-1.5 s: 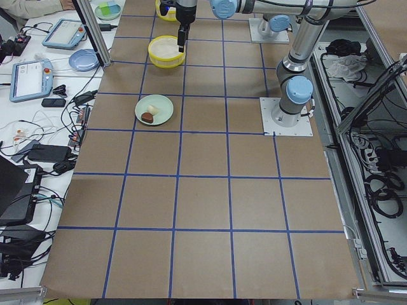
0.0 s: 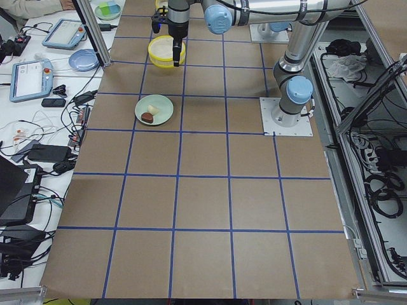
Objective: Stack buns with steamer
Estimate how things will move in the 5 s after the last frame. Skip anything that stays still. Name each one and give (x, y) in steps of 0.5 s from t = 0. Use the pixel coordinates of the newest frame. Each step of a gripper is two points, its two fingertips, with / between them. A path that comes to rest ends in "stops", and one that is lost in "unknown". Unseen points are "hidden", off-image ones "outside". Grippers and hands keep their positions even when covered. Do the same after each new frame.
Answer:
white bun: (153, 110) (153, 110) (153, 110) (152, 107) (147, 95) hidden hidden hidden hidden hidden hidden
robot's left gripper: (171, 70)/(172, 57) (154, 89)/(151, 75) (152, 110)/(146, 97) (156, 116)/(150, 107) (149, 106)/(147, 104) (142, 73)/(140, 71) (149, 51)/(148, 50) (164, 52)/(163, 51) (169, 54)/(164, 50) (171, 53)/(160, 44) (160, 58)/(149, 45)

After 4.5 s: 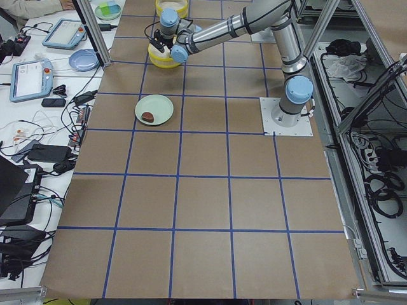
brown bun: (147, 117) (147, 117) (147, 117) (147, 117) (147, 117) (147, 117) (147, 117) (146, 117) (144, 114) (140, 110) (138, 103)
robot's left gripper: (171, 53)/(160, 44) (160, 57)/(149, 45) (149, 84)/(143, 69) (144, 101)/(144, 87) (141, 115)/(148, 103) (146, 122)/(153, 111) (148, 121)/(151, 116) (147, 119)/(148, 117) (145, 120)/(146, 119) (140, 114)/(141, 113) (139, 103)/(139, 102)
robot's right gripper: outside outside outside outside outside outside (172, 2)/outside (172, 1)/(172, 0) outside outside outside

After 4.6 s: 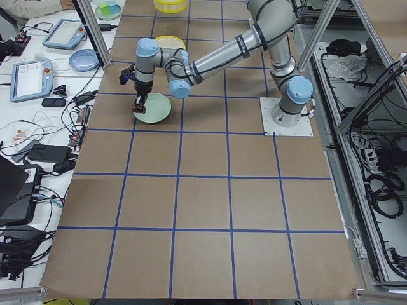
brown bun: (139, 109) (138, 101) (138, 93) (139, 94) (140, 94) (140, 94) (141, 91) (141, 89) stops
yellow steamer tier: (171, 1) (168, 11) (165, 22) (166, 28) (167, 35) (167, 39) (167, 40) stops
robot's left gripper: (140, 112)/(141, 110) (139, 101)/(139, 99) (140, 96)/(140, 94) (142, 96)/(142, 95) (142, 97)/(142, 96) (142, 95)/(142, 94) (143, 90)/(143, 88) stops
robot's right gripper: outside outside (169, 15)/(169, 14) (168, 27)/(168, 26) (170, 30)/(170, 29) stops

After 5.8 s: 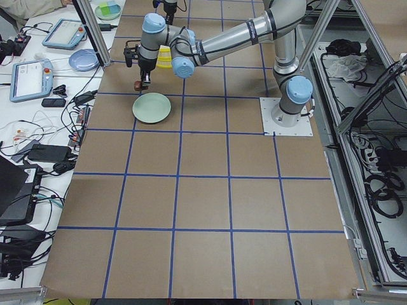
brown bun: (140, 86) (140, 74) (141, 62) (145, 52) (152, 46) (159, 40) (162, 41) (165, 42) (166, 43) (164, 44) (162, 46)
robot's left gripper: (143, 88)/(143, 87) (142, 84)/(142, 82) (143, 69)/(142, 68) (144, 50)/(143, 49) (151, 40)/(150, 39) (161, 42)/(160, 40) (167, 45)/(164, 42) (169, 44)/(160, 32) (170, 44)/(159, 32) (165, 40)/(156, 27) (159, 43)/(155, 28)
robot's right gripper: (169, 34)/(171, 29) (169, 27)/(172, 19) (183, 3)/outside outside outside outside outside stops

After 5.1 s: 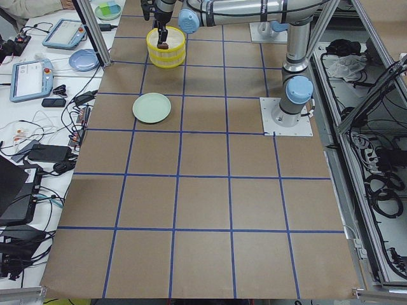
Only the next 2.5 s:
robot's left gripper: (159, 44)/(155, 29) (170, 51)/(170, 36) (187, 50)/(188, 36) (191, 51)/(192, 38) stops

